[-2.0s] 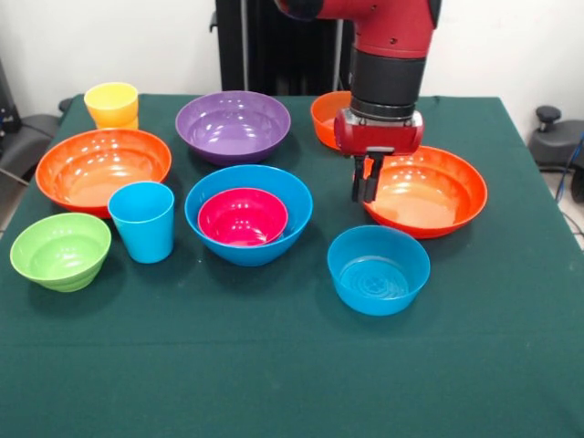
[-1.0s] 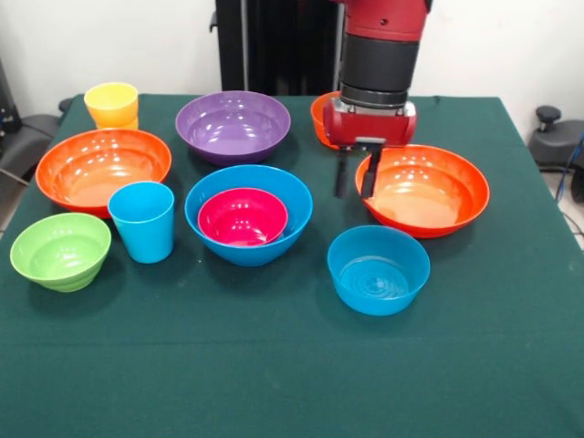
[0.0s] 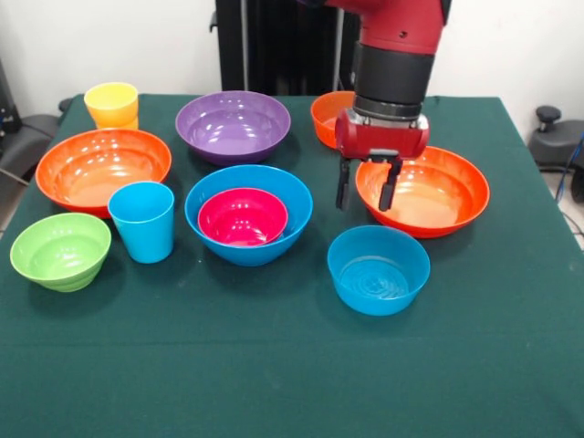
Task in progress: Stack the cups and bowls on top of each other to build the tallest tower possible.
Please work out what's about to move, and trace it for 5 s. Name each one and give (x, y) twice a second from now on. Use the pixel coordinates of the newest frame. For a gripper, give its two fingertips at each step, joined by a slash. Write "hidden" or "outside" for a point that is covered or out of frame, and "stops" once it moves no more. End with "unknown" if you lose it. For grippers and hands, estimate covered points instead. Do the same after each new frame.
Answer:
gripper: (383, 208)/(352, 207) (366, 224)/(358, 224) (356, 225)/(356, 225) (371, 225)/(341, 224) (373, 223)/(342, 222) (360, 206)/(327, 204) (380, 189)/(346, 187) (396, 179)/(363, 178) (392, 182)/(362, 182) (394, 195)/(366, 196) (378, 203)/(374, 203)

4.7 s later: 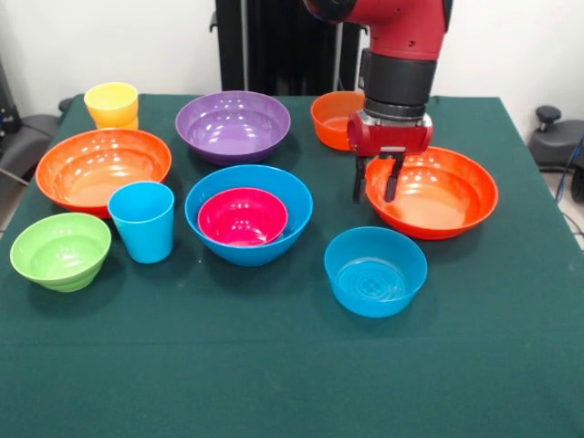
large orange bowl: (431, 193) (433, 194) (433, 196) (411, 183) (401, 152) (416, 141) (412, 136) (399, 140) (415, 141) (419, 132) (415, 121)
gripper: (393, 198)/(365, 199) (377, 203)/(373, 203) (375, 204)/(371, 204) (373, 179)/(372, 179) (353, 137)/(353, 137) (364, 120)/(364, 120) (358, 115)/(358, 115) (339, 123)/(339, 123) (352, 127)/(352, 127) (371, 125)/(371, 125) (365, 109)/(365, 109)

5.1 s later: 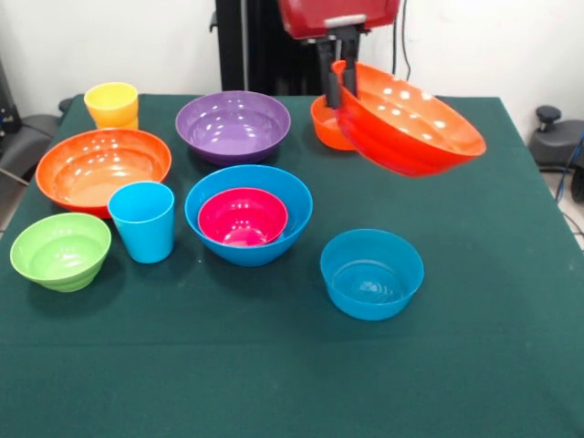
large orange bowl: (408, 119) (308, 129) (261, 156) (283, 162) (291, 159) (275, 151) (260, 176) (251, 193) (246, 194) stops
gripper: (349, 103)/(349, 103) (232, 111)/(232, 111) (183, 142)/(183, 142) (222, 153)/(222, 153) (234, 150)/(234, 150) (213, 141)/(213, 141) (200, 136)/(196, 137) (224, 133)/(182, 141) (236, 131)/(194, 139) (271, 118)/(228, 126) (322, 94)/(281, 101)

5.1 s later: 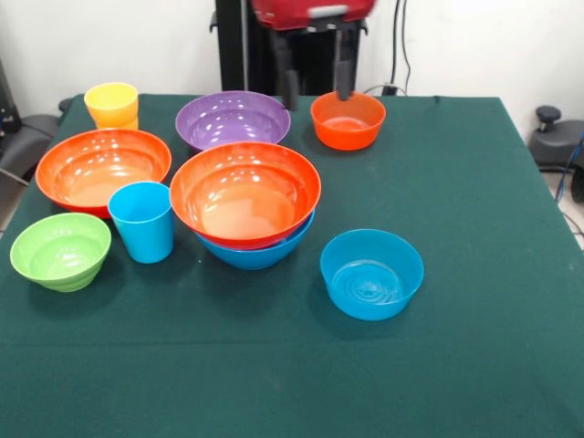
gripper: (344, 97)/(304, 104) (411, 97)/(377, 106) (437, 89)/(401, 100) (447, 116)/(411, 125) (454, 177)/(415, 185) (416, 197)/(378, 204) (412, 204)/(374, 208) (414, 178)/(376, 182) (417, 172)/(378, 174) (404, 190)/(361, 190) (388, 267)/(342, 267)

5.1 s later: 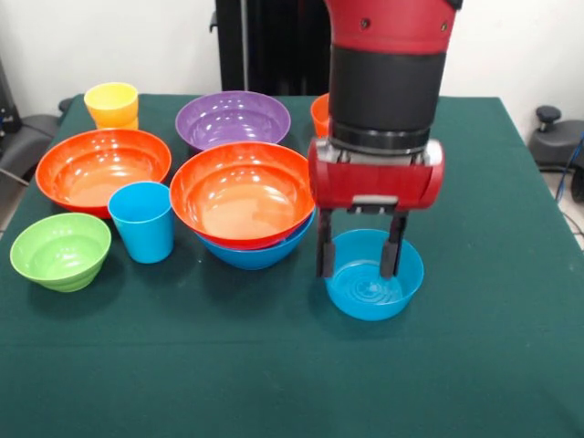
translucent blue bowl: (371, 274) (371, 274) (371, 274) (371, 274) (371, 274) (371, 274) (371, 274) (371, 274) (379, 277) (395, 294) (402, 284)
gripper: (387, 270)/(341, 269) (380, 295)/(335, 295) (382, 289)/(338, 289) (382, 288)/(339, 288) (386, 259)/(346, 260) (381, 261)/(343, 263) (374, 275)/(337, 277) (368, 305)/(334, 308) (367, 314)/(333, 317) (354, 314)/(352, 314) (354, 310)/(354, 310)

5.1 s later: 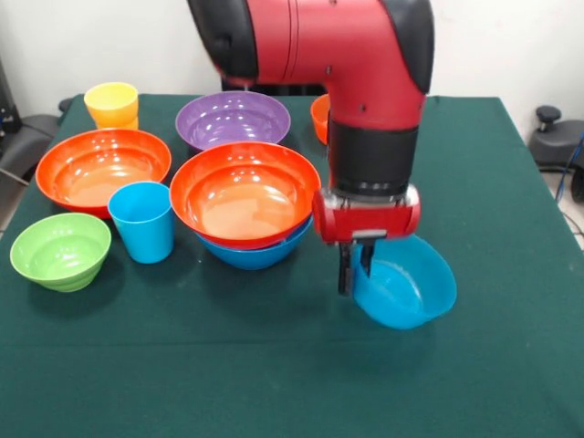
translucent blue bowl: (403, 281) (412, 201) (388, 183) (351, 185) (319, 187) (312, 175) (324, 161) (309, 137) (292, 117) (268, 139) (242, 180)
gripper: (357, 300)/(357, 300) (364, 213)/(364, 213) (341, 181)/(341, 181) (294, 203)/(294, 203) (263, 204)/(263, 204) (261, 189)/(261, 189) (281, 179)/(281, 179) (268, 149)/(268, 149) (249, 134)/(249, 134) (228, 128)/(219, 129) (239, 128)/(200, 134)

